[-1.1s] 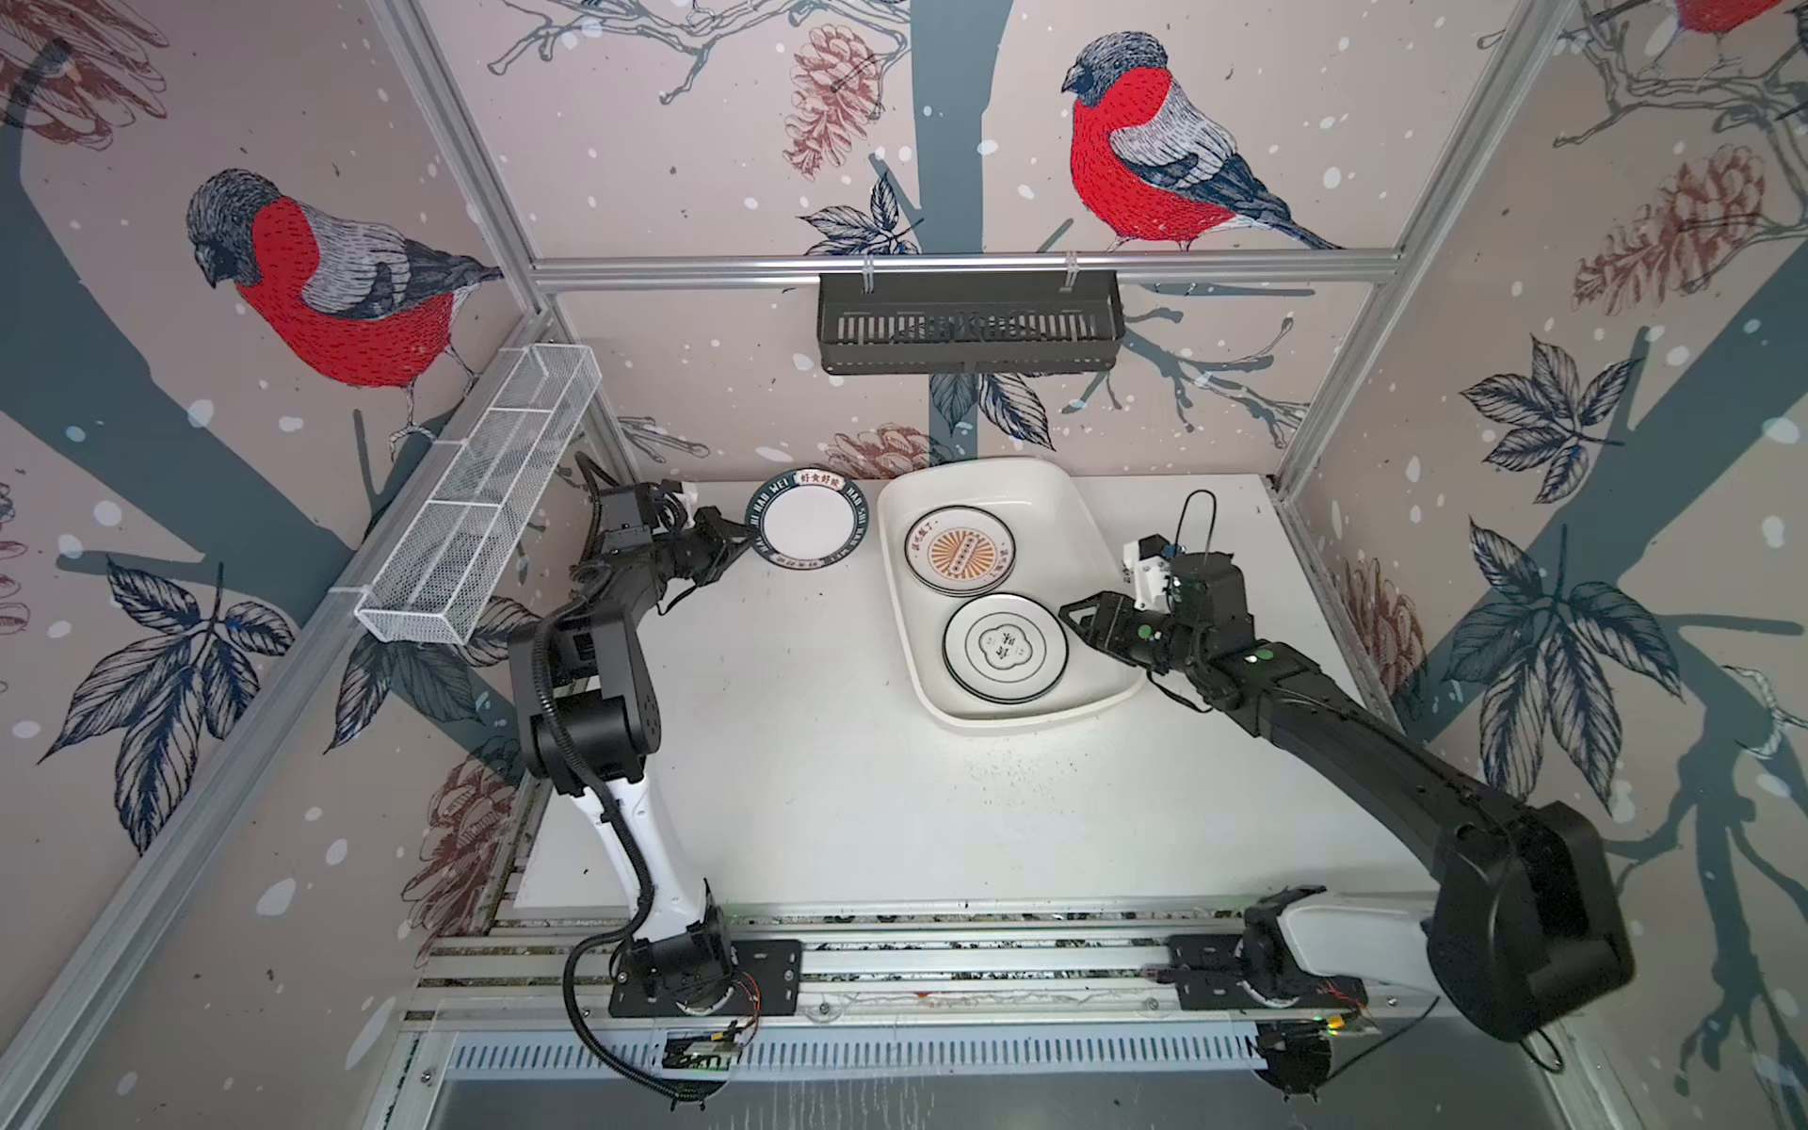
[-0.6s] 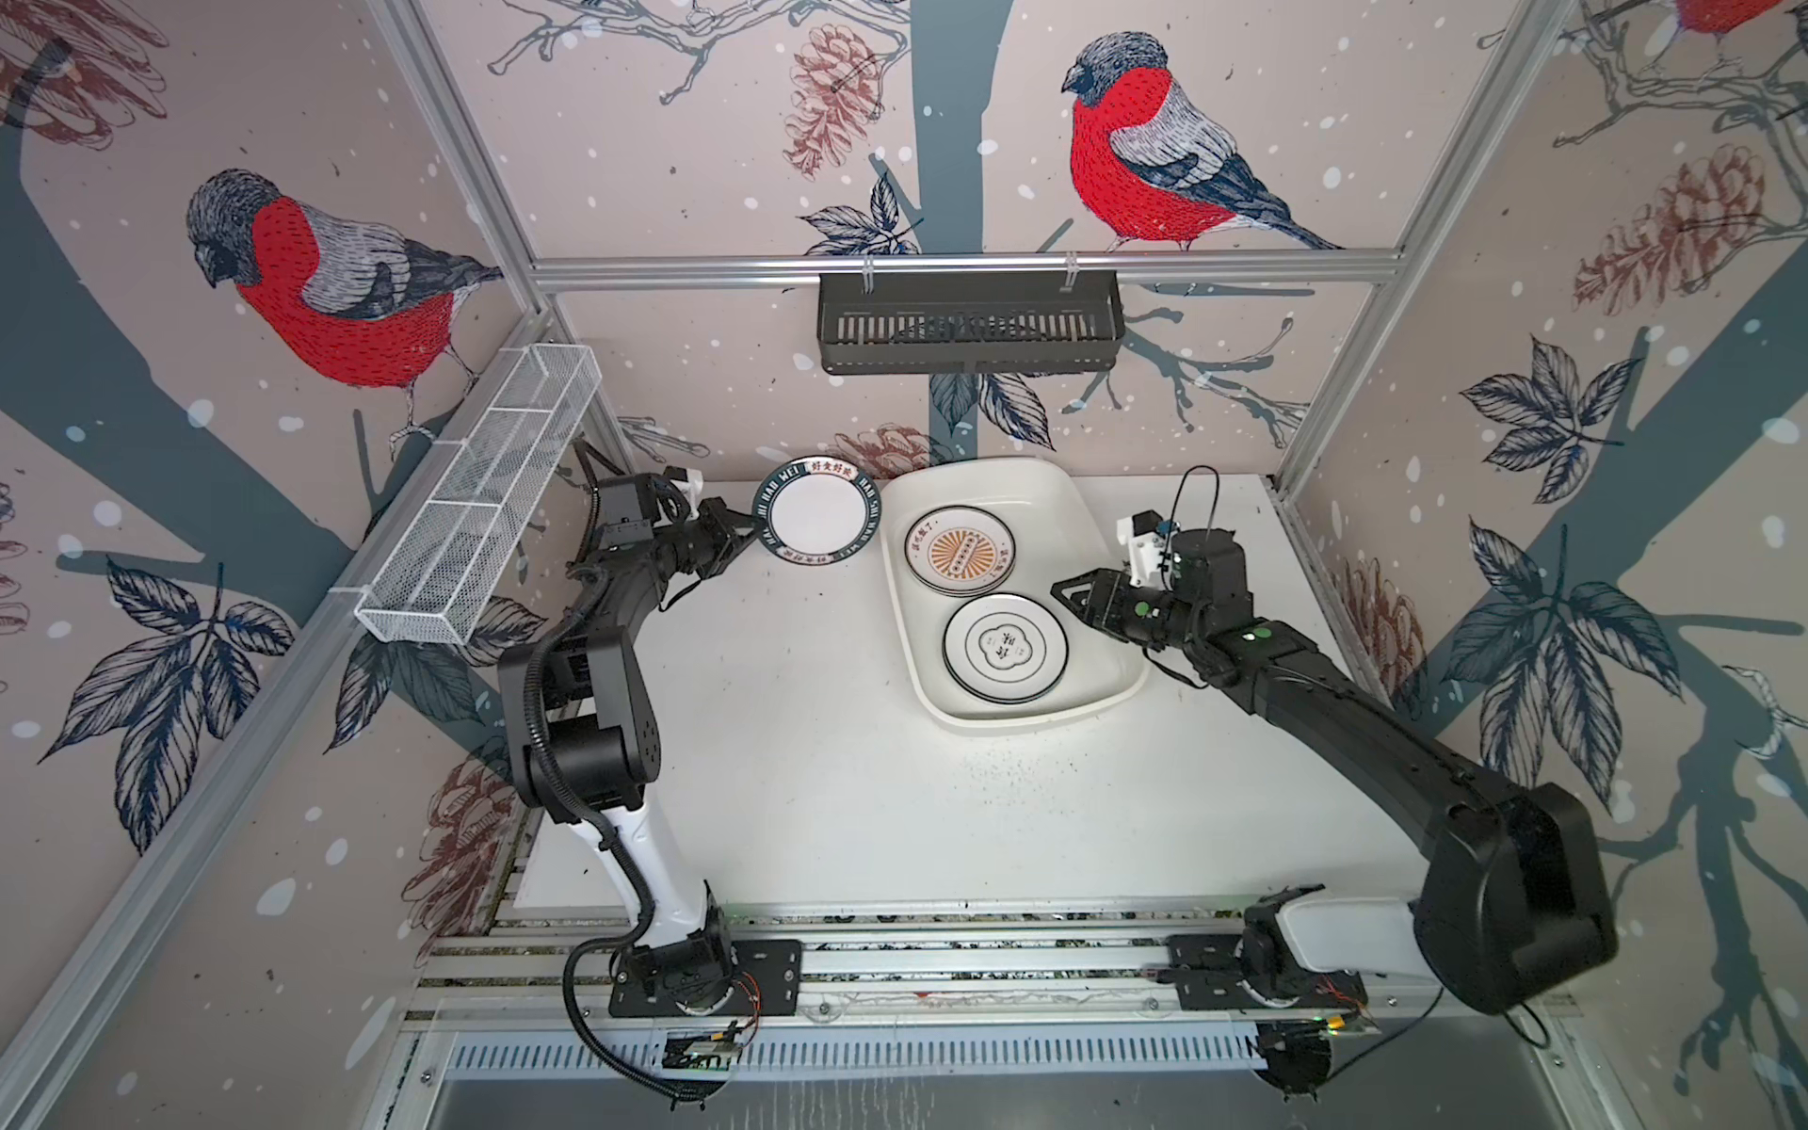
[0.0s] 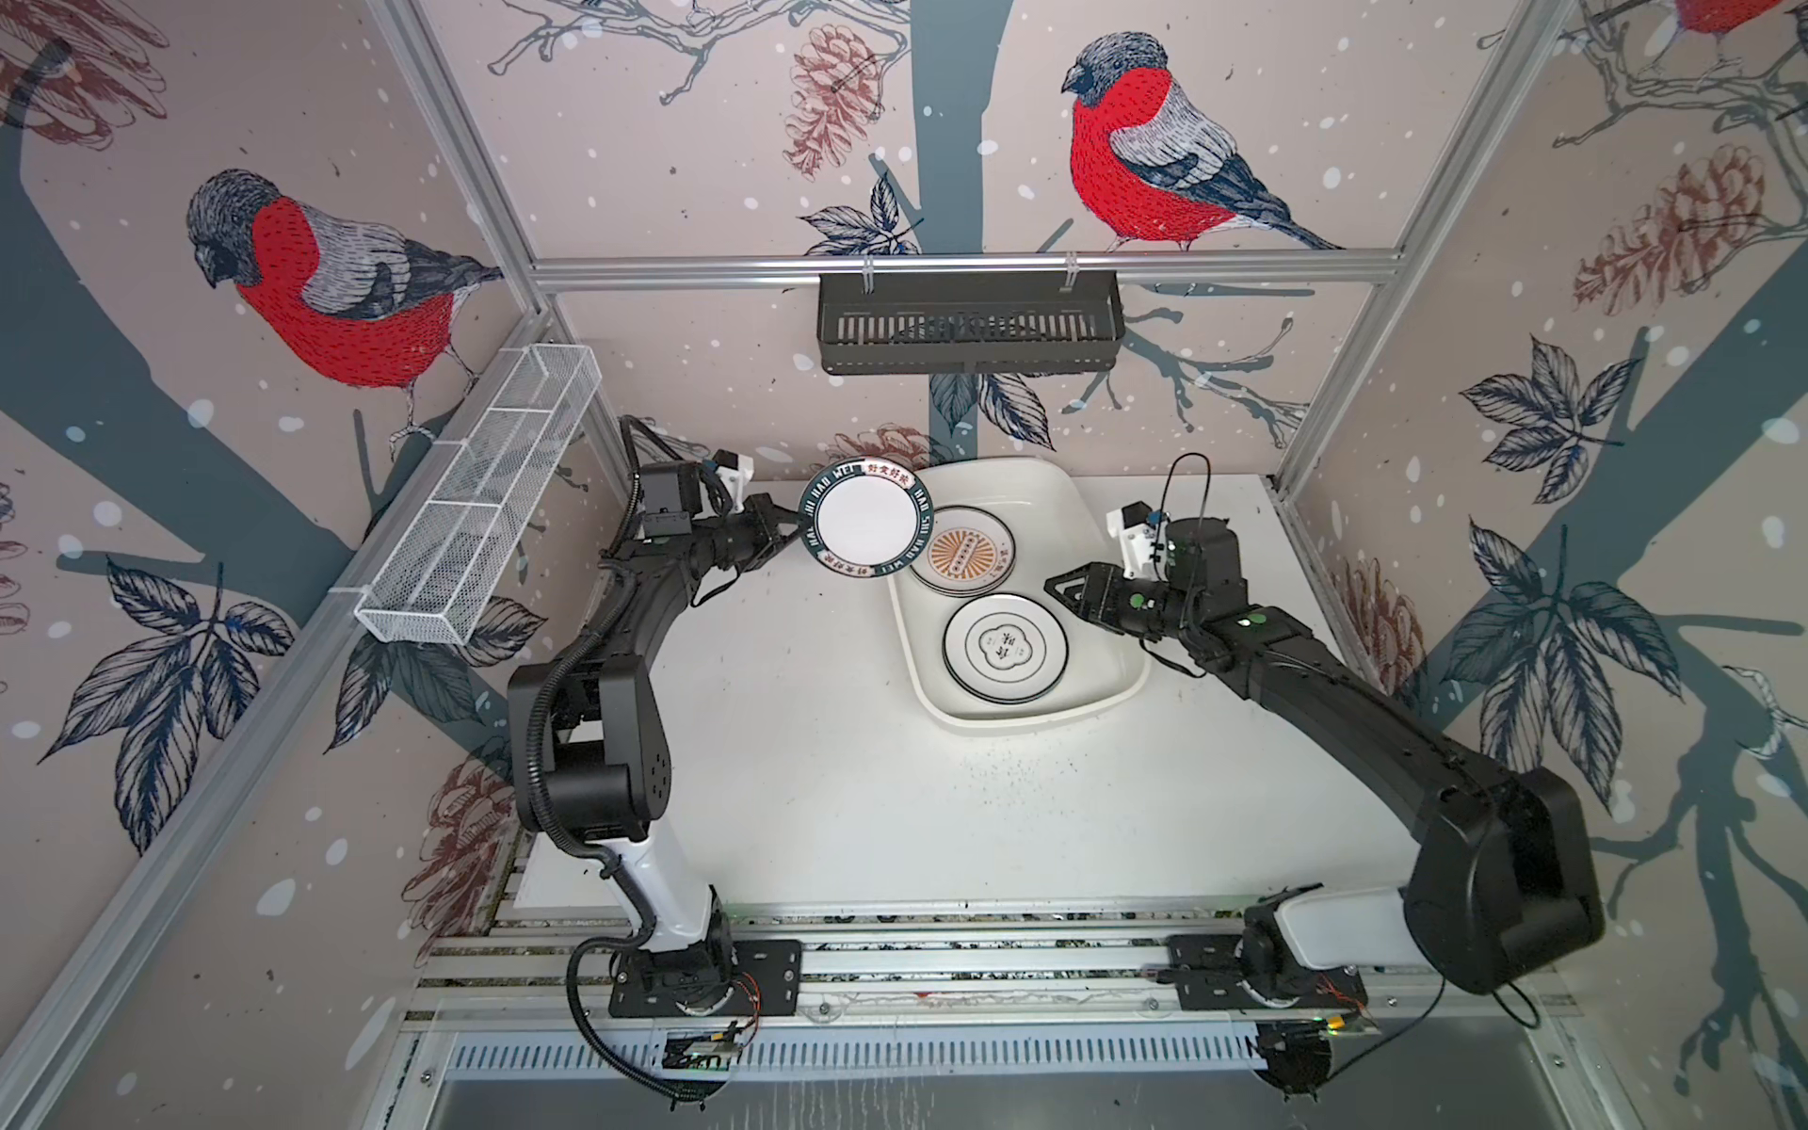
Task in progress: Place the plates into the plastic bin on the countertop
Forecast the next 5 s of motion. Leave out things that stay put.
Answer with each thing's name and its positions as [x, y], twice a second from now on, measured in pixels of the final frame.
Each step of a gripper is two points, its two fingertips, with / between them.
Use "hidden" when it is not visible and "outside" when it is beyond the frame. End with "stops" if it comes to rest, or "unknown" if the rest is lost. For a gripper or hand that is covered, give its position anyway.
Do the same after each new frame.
white plate with dark green lettered rim: [867, 520] [936, 546] [980, 569] [1002, 584] [1006, 590] [1007, 593] [1021, 589] [1039, 593] [1040, 604] [1029, 623] [1019, 633]
left gripper: [808, 517]/[808, 525] [871, 533]/[871, 541] [920, 547]/[920, 556] [942, 556]/[942, 564] [949, 559]/[949, 568] [949, 559]/[949, 567] [949, 549]/[947, 561] [915, 525]/[911, 539] [898, 509]/[893, 523] stops
right gripper: [1042, 582]/[1051, 596] [1066, 579]/[1075, 593] [1076, 592]/[1084, 604] [1068, 588]/[1072, 599] [1065, 588]/[1068, 599] [1066, 590]/[1069, 599] [1080, 586]/[1081, 595] [1094, 590]/[1094, 599] [1096, 598]/[1096, 607] [1083, 612]/[1085, 620] [1071, 621]/[1074, 630]

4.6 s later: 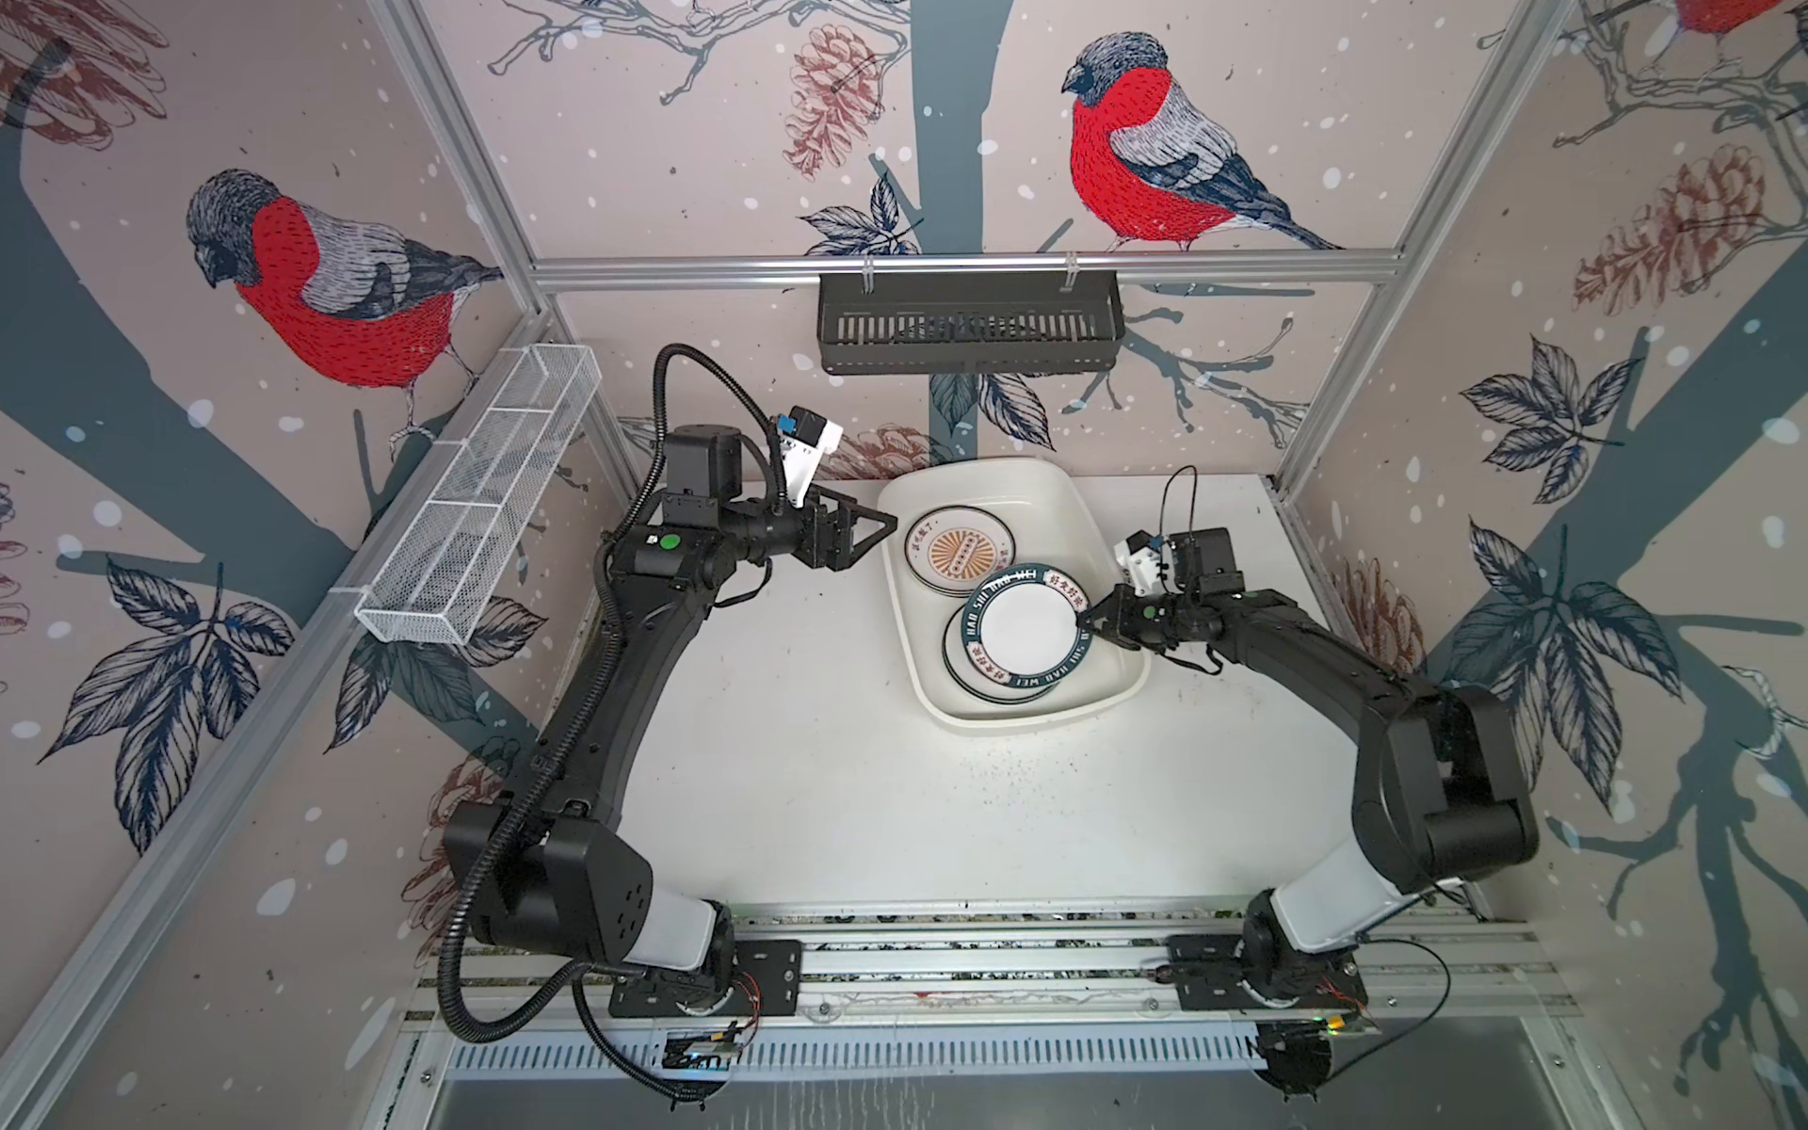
left gripper: [898, 517]/[893, 531] [898, 522]/[893, 534] [898, 525]/[893, 537] [898, 525]/[893, 537] [898, 526]/[893, 537] [899, 528]/[896, 540] [901, 531]/[896, 542] [895, 528]/[891, 541] [866, 526]/[856, 553] [814, 554]/[815, 597] [778, 615]/[786, 661]
right gripper: [1079, 616]/[1082, 624] [1069, 623]/[1072, 631] [1061, 627]/[1064, 636] [1060, 628]/[1063, 637] [1061, 630]/[1065, 638] [1060, 630]/[1065, 638] [1062, 623]/[1068, 631] [1061, 598]/[1067, 610] [1080, 572]/[1089, 594] [1148, 549]/[1156, 602] [1196, 601]/[1183, 651]

